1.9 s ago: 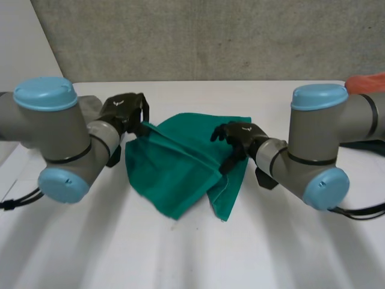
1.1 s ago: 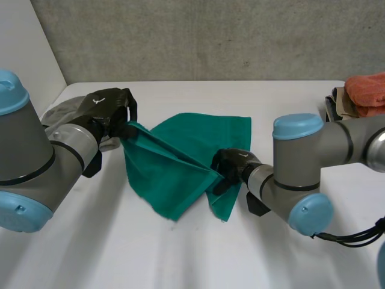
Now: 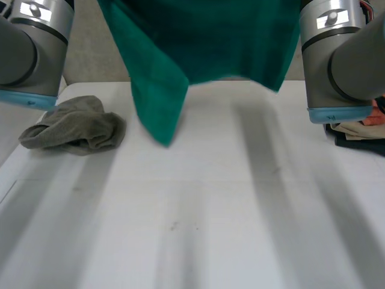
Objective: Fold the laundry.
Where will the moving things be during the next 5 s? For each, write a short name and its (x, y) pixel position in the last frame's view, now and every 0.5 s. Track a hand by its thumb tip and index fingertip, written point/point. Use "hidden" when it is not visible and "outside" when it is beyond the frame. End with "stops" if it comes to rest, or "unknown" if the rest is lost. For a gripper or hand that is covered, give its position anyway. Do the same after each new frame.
green towel: (194, 43) (191, 148) (194, 153) (194, 153) (196, 150) (204, 133) (205, 34) (203, 81) (201, 127) (200, 154) (201, 154)
left robot hand: outside (131, 166)/(136, 151) (114, 196)/(122, 171) (108, 201)/(112, 179) (100, 166)/(100, 155) (81, 142)/(83, 129) outside outside outside (87, 199)/(95, 177) (92, 185)/(97, 169)
right robot hand: outside (283, 158)/(272, 140) (293, 165)/(282, 148) (292, 166)/(282, 151) (304, 154)/(292, 139) (333, 139)/(313, 122) outside outside outside (318, 173)/(308, 157) (317, 177)/(306, 160)

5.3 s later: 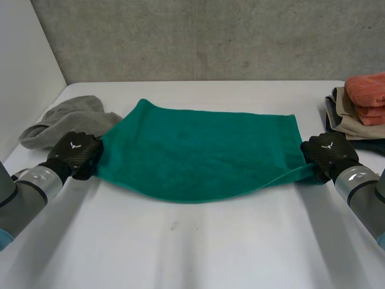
green towel: (202, 153) (209, 196) (207, 150) (204, 104) (212, 164) (218, 186) (227, 179) (239, 181) (251, 183) (240, 184) (214, 185)
left robot hand: (94, 172)/(97, 160) (66, 226)/(71, 211) (78, 171)/(81, 158) (90, 116)/(90, 105) (87, 182)/(92, 166) (105, 173)/(114, 153) (117, 147)/(128, 118) (115, 155)/(127, 115) (112, 163)/(126, 111) (117, 165)/(133, 108) (128, 164)/(145, 105)
right robot hand: (317, 178)/(306, 161) (365, 222)/(343, 208) (343, 170)/(328, 156) (321, 119)/(313, 105) (348, 176)/(332, 160) (336, 170)/(322, 151) (322, 143)/(312, 124) (331, 143)/(319, 125) (340, 143)/(327, 127) (320, 165)/(307, 147) (280, 202)/(268, 178)

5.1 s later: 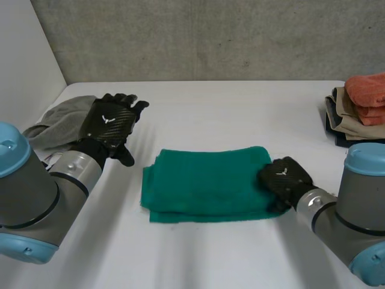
green towel: (209, 185) (204, 190) (205, 192) (205, 192) (205, 192) (196, 181) (208, 154) (310, 112) (370, 89) (369, 93) (369, 93)
left robot hand: (131, 163)/(147, 104) (129, 160)/(146, 98) (205, 169)/(219, 112) (202, 155)/(225, 96) (205, 144)/(242, 82) (203, 152)/(241, 93) (195, 125)/(230, 60) (198, 123)/(234, 55) (206, 126)/(244, 56) (207, 98)/(241, 31) (109, 105)/(131, 54)
right robot hand: (273, 209)/(260, 185) (191, 212)/(169, 189) (247, 172)/(233, 116) (239, 203)/(215, 148) (228, 235)/(195, 182) (215, 208)/(197, 179) (229, 158)/(212, 130) outside outside outside (284, 170)/(257, 117)

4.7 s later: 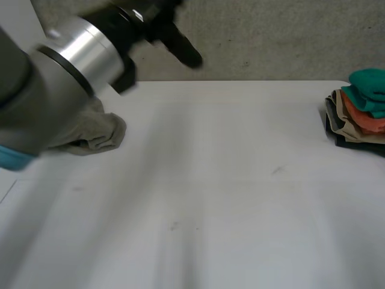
gray towel: (76, 126) (76, 126) (83, 119) (182, 150) (200, 171) (199, 173) (199, 173) (207, 166) (215, 158) (214, 132) (199, 77)
left robot hand: (197, 64)/(226, 0) (49, 132)/(67, 90) (84, 98)/(90, 83) (137, 125)/(140, 108) (141, 167)/(145, 132) (115, 170)/(126, 124) (97, 163)/(113, 112) (98, 148)/(108, 112) (98, 134)/(103, 111) (102, 113)/(103, 99) (111, 84)/(109, 71)
right robot hand: outside (284, 170)/(257, 117) (284, 194)/(257, 143) (290, 192)/(273, 135) (290, 182)/(273, 128) (225, 176)/(207, 130) (202, 167)/(193, 149) (244, 160)/(229, 141) (285, 153)/(266, 133) (303, 126)/(283, 106) (285, 67)/(271, 49)

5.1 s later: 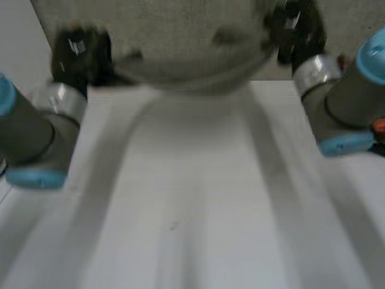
gray towel: (196, 66) (196, 170) (196, 170) (196, 170) (196, 170) (196, 171) (207, 172) (215, 137) (214, 98) (204, 142) (207, 167)
left robot hand: (112, 78)/(110, 65) (129, 179)/(139, 144) (129, 202)/(159, 173) (131, 187)/(153, 163) (135, 194)/(163, 166) (140, 199)/(162, 180) (115, 171)/(127, 159) (91, 106)/(97, 95) (84, 60)/(87, 48) (91, 126)/(94, 114) (93, 147)/(97, 134)
right robot hand: (281, 55)/(269, 37) (269, 175)/(253, 157) (267, 182)/(252, 163) (269, 180)/(253, 161) (270, 179)/(253, 159) (269, 180)/(253, 161) (295, 171)/(277, 154) (319, 116)/(304, 100) (321, 66)/(311, 50) (295, 141)/(282, 128) (302, 178)/(289, 159)

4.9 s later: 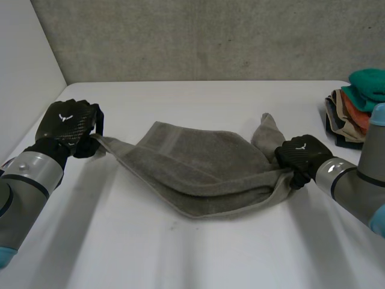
gray towel: (203, 167) (206, 159) (194, 108) (197, 81) (209, 161) (210, 173) (206, 159) (206, 165) (215, 164) (235, 163) (206, 172)
left robot hand: (95, 148)/(99, 135) (70, 126)/(74, 113) (41, 98)/(46, 84) outside (71, 247)/(83, 229) (90, 178)/(98, 163) (110, 140)/(120, 109) (121, 155)/(136, 101) (121, 155)/(133, 97) (113, 148)/(123, 87) (114, 152)/(125, 91)
right robot hand: (294, 185)/(280, 163) (343, 140)/(329, 125) (380, 104)/(363, 89) outside (365, 224)/(341, 208) (332, 167)/(317, 151) (310, 138)/(296, 107) (319, 165)/(305, 133) (298, 162)/(286, 148) (246, 130)/(225, 111) (177, 210)/(137, 181)

